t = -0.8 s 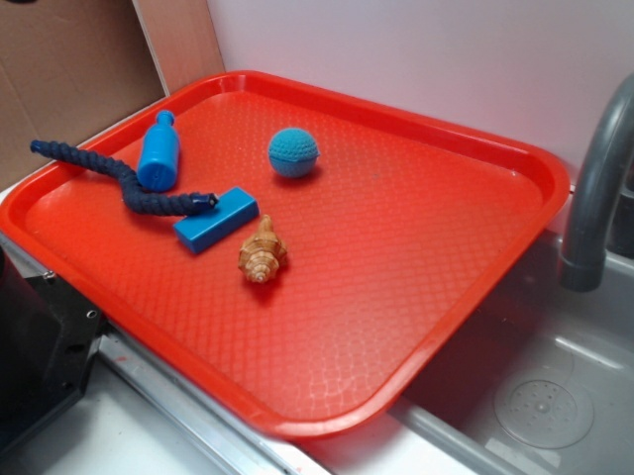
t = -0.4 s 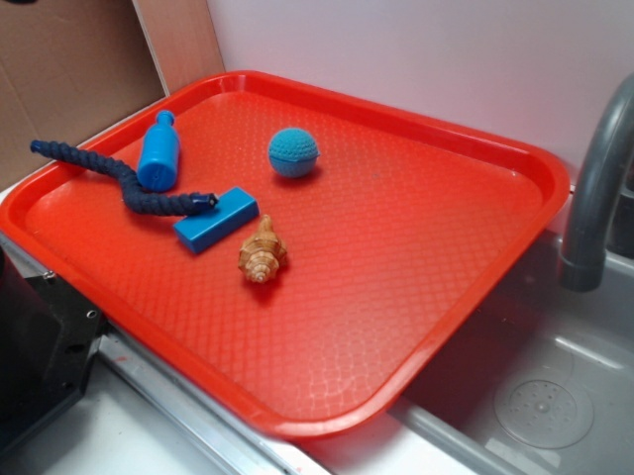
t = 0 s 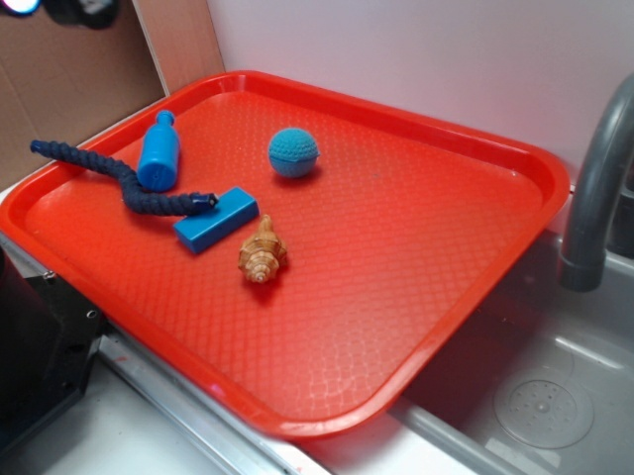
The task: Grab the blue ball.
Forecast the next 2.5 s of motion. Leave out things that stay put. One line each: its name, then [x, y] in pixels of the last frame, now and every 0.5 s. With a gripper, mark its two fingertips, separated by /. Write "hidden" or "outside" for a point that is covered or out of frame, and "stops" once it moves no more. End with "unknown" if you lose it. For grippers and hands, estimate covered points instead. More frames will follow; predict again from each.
robot's right gripper: [37, 12]/[98, 20] [148, 69]/[222, 72] [237, 119]/[303, 125] [271, 154]/[318, 165] [290, 155]/[317, 161] [289, 150]/[311, 156]

